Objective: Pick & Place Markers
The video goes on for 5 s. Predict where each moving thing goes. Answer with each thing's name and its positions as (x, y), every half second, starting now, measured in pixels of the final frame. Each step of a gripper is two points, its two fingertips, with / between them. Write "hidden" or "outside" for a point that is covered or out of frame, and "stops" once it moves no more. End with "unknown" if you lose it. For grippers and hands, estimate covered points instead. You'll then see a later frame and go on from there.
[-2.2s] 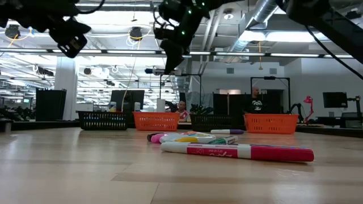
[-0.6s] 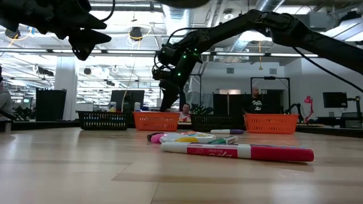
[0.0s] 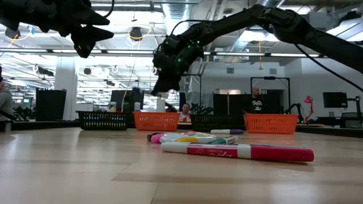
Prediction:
blue-capped marker: (150, 92) (149, 76) (137, 40) (124, 20) (123, 20) (121, 17) (121, 18) (128, 29) (145, 52) (149, 70) (147, 75)
robot's left gripper: (113, 35)/(109, 24) (118, 20)/(114, 8) (118, 35)/(121, 27) (118, 27)/(121, 19) (120, 23)/(122, 14) (123, 20)/(125, 13) (123, 14)/(124, 10) (133, 29)/(135, 26) (152, 52)/(153, 51) (153, 77)/(154, 76) (152, 77)/(153, 77)
robot's right gripper: (153, 93)/(154, 94) (151, 75)/(151, 78) (139, 37)/(138, 41) (127, 19)/(126, 22) (121, 16)/(120, 19) (119, 12)/(118, 16) (131, 8)/(126, 19) (165, 18)/(157, 31) (186, 14)/(181, 23) (187, 28)/(183, 35) (199, 32)/(196, 39)

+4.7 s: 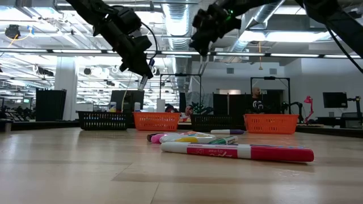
blue-capped marker: (147, 75) (147, 76) (147, 76) (152, 90) (157, 102) (161, 108) (157, 111) (156, 114) (156, 117) hidden hidden
robot's left gripper: (151, 78)/(152, 77) (152, 78)/(153, 77) (152, 78)/(153, 77) (163, 93)/(163, 93) (161, 105)/(160, 105) (162, 114)/(161, 115) (156, 115)/(155, 115) (157, 115)/(155, 115) (157, 115)/(155, 115) (157, 97)/(155, 99) (160, 26)/(160, 20)
robot's right gripper: (192, 38)/(190, 44) (201, 37)/(199, 43) (210, 50)/(211, 53) (233, 37)/(235, 42) (239, 34)/(241, 38) (246, 32)/(248, 37) (245, 30)/(247, 35) (245, 29)/(247, 34) (245, 29)/(247, 34) (245, 29)/(247, 34) (244, 25)/(245, 32)

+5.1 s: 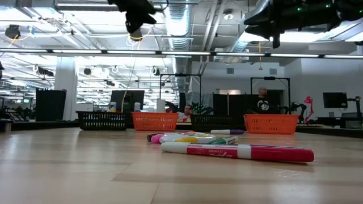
robot's left gripper: (155, 23)/(155, 15) (138, 7)/outside (122, 1)/outside (119, 8)/outside (119, 8)/outside (118, 9)/outside (118, 10)/outside stops
robot's right gripper: (243, 24)/(244, 31) outside/(241, 2) (230, 5)/(228, 13) (218, 47)/(221, 54) (204, 75)/(212, 86) (197, 101)/(206, 107) (199, 116)/(208, 120) (196, 117)/(204, 120) (193, 138)/(201, 137) (194, 141)/(201, 140) (189, 133)/(195, 133)

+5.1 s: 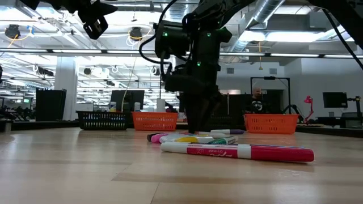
orange-capped marker: (206, 135) (209, 135) (210, 135) (210, 129) (211, 123) (201, 85) (196, 24) (196, 11) hidden hidden hidden
robot's left gripper: (116, 9)/outside (116, 9)/outside (116, 9)/outside (116, 9)/outside (116, 9)/outside (116, 9)/outside (116, 9)/outside (116, 9)/outside outside outside outside
robot's right gripper: (192, 134)/(198, 133) (202, 134)/(206, 133) (207, 148)/(210, 147) (205, 142)/(205, 142) (203, 133)/(204, 133) (194, 88)/(195, 89) (190, 18)/(190, 20) (194, 2)/(193, 4) outside outside outside

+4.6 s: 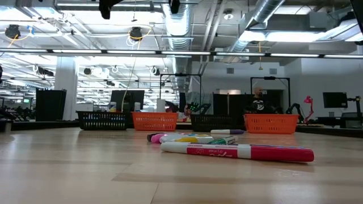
orange-capped marker: hidden hidden hidden hidden hidden hidden hidden hidden (190, 39) (203, 56) (209, 75)
robot's left gripper: outside outside outside outside outside outside outside (173, 13)/(174, 12) (192, 40)/(193, 39) (207, 59)/(207, 58) (213, 79)/(213, 79)
robot's right gripper: outside outside outside outside outside outside outside/(175, 2) (201, 31)/(201, 36) (224, 34)/(224, 38) (231, 27)/(231, 31) (230, 26)/(231, 30)

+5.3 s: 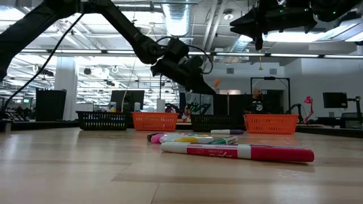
robot's left gripper: (215, 92)/(216, 91) (214, 100)/(214, 100) (212, 103)/(213, 103) (212, 103)/(213, 103) (211, 102)/(212, 102) (187, 17)/(188, 15) (153, 14)/(153, 11) (142, 15)/(142, 11) (140, 17)/(140, 14) (139, 20)/(139, 17) (139, 20)/(139, 17)
robot's right gripper: (229, 25)/(230, 29) (229, 25)/(229, 29) (229, 25)/(229, 29) (229, 25)/(229, 29) (229, 25)/(229, 29) (229, 20)/(229, 25) (226, 53)/(226, 57) (222, 85)/(223, 88) (224, 112)/(225, 116) (225, 115)/(229, 119) (220, 128)/(225, 129)

